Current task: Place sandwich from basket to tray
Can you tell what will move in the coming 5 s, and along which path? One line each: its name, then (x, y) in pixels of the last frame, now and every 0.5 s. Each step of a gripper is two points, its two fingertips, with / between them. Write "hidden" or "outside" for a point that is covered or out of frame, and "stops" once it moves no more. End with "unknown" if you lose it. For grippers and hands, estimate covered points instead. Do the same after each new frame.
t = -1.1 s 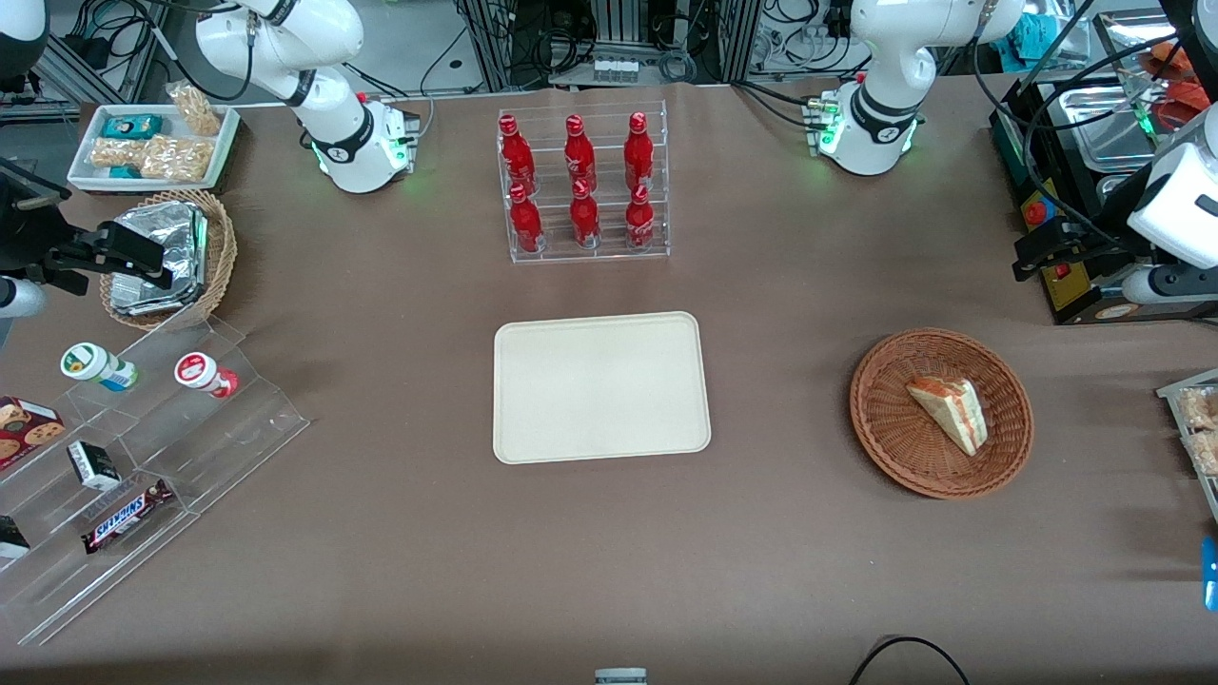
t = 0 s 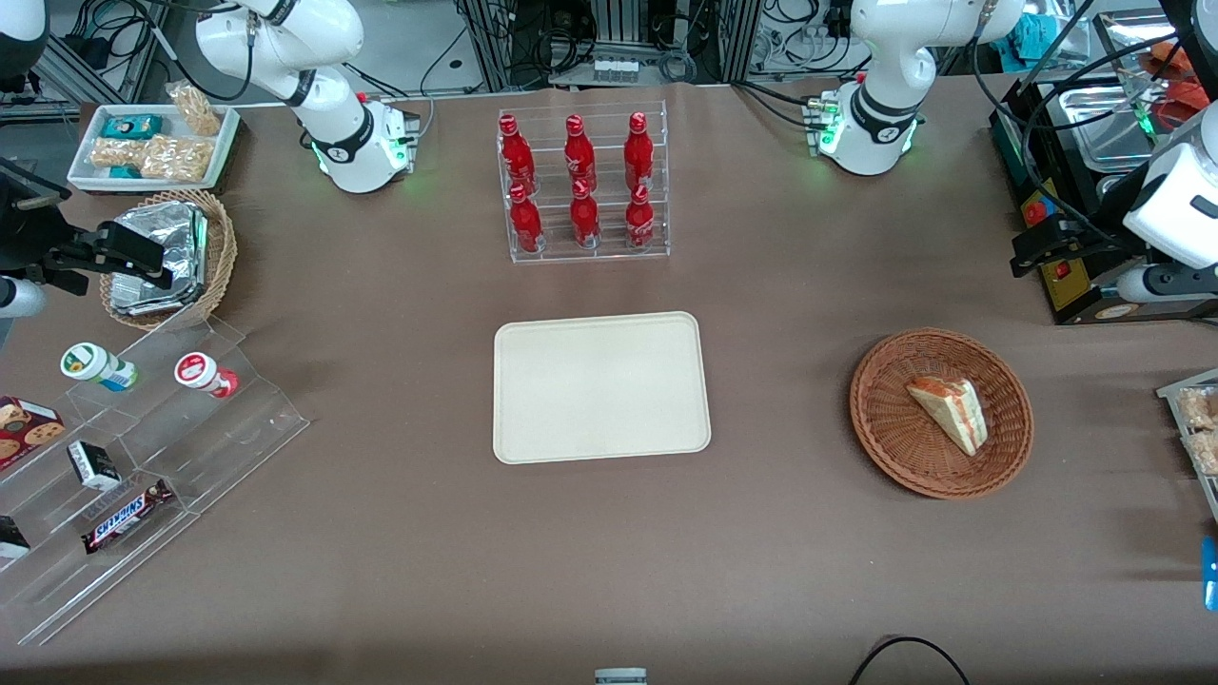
triangular sandwich: (952, 411) (952, 411) (952, 411) (952, 411) (952, 411) (950, 407) (904, 403) (813, 402) (716, 399) (619, 396) (604, 392)
gripper: (1017, 270)/(1094, 264) (1003, 303)/(1073, 294) (961, 367)/(1020, 360) (954, 391)/(998, 367) (946, 417)/(972, 378) (938, 402)/(953, 387) (914, 385)/(922, 381) (776, 382)/(785, 380) (655, 372)/(663, 371) (607, 372)/(614, 371) (590, 360)/(604, 358)

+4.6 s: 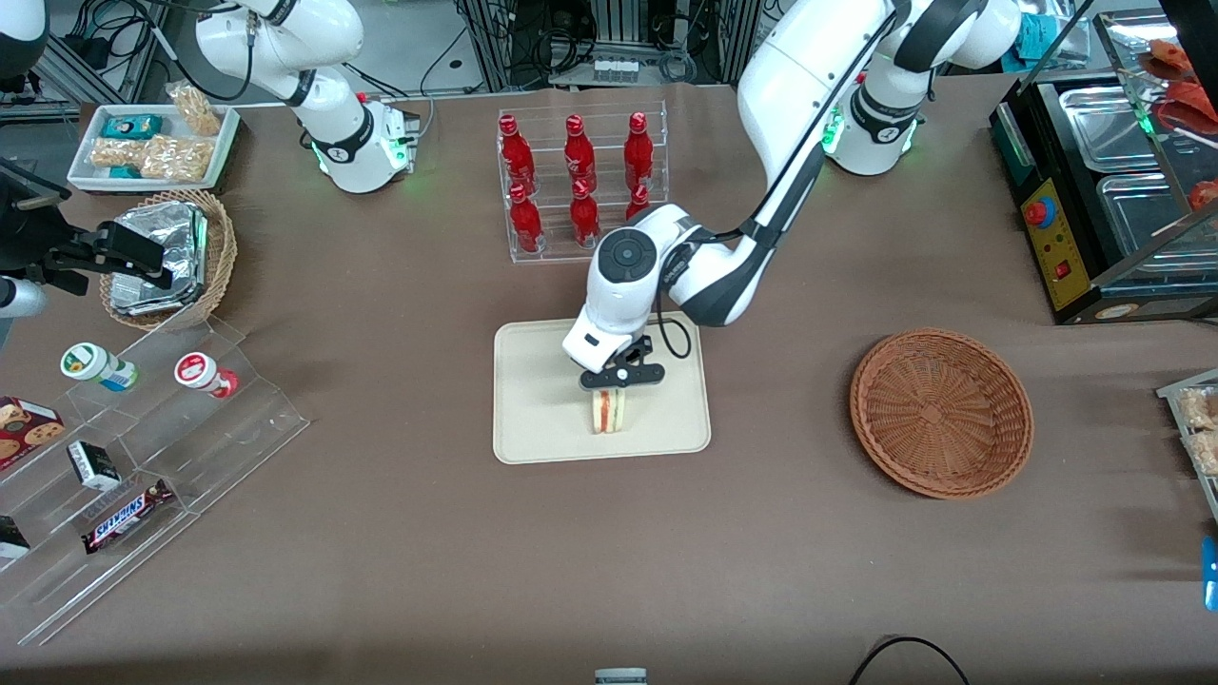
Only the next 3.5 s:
gripper: (604, 370)/(612, 369) (587, 361)/(605, 357) (572, 349)/(624, 339) (658, 354)/(713, 335) (761, 351)/(820, 338) (877, 315)/(944, 311) (967, 271)/(1039, 280) (1060, 263)/(1141, 269)

